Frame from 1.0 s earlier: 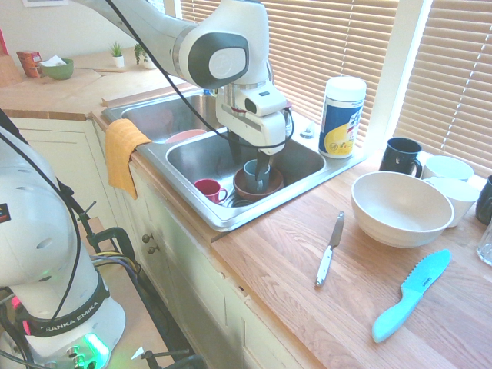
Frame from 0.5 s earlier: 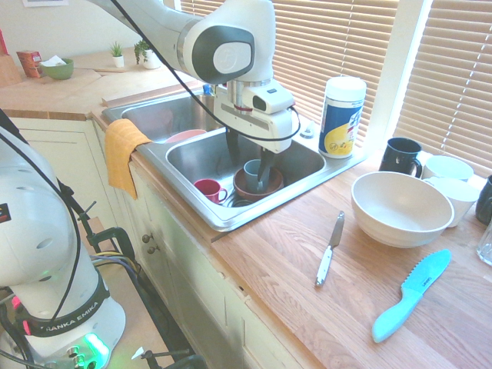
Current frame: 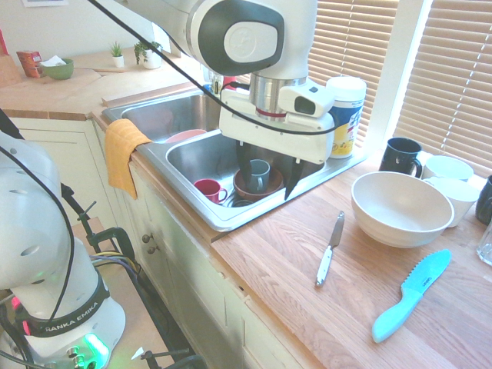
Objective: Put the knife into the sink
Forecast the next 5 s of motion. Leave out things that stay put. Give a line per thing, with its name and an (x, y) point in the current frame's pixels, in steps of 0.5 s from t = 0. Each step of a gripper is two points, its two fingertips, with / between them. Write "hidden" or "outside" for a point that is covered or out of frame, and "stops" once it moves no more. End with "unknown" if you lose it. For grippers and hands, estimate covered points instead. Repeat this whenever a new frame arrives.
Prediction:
table knife with white handle: (331, 248) (331, 248) (331, 248) (331, 248) (331, 247) (331, 246) (326, 231) (318, 209) (311, 187) (285, 168) (261, 162)
white robot gripper with black fingers: (247, 181)/(285, 200) (269, 214)/(310, 232) (288, 250)/(329, 270) (295, 258)/(336, 278) (298, 261)/(329, 276) (301, 263)/(323, 274) (300, 249)/(316, 258) (296, 227)/(308, 234) (293, 206)/(301, 210) (267, 181)/(272, 184) (238, 173)/(243, 176)

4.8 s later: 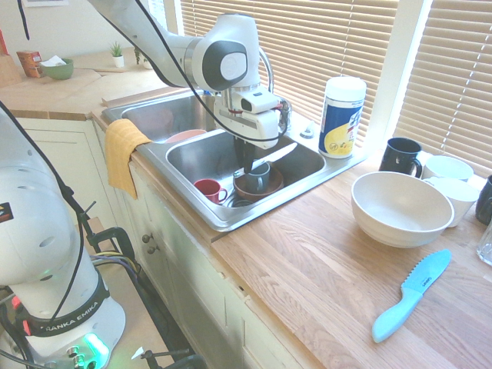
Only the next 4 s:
table knife with white handle: (266, 159) (254, 166) hidden hidden hidden hidden hidden hidden hidden
white robot gripper with black fingers: (244, 171)/(248, 174) (230, 177)/(235, 180) (230, 188)/(235, 191) (231, 199)/(236, 202) (232, 210)/(237, 214) (229, 207)/(241, 216) (227, 203)/(245, 216) (232, 192)/(250, 206) (237, 183)/(254, 197)

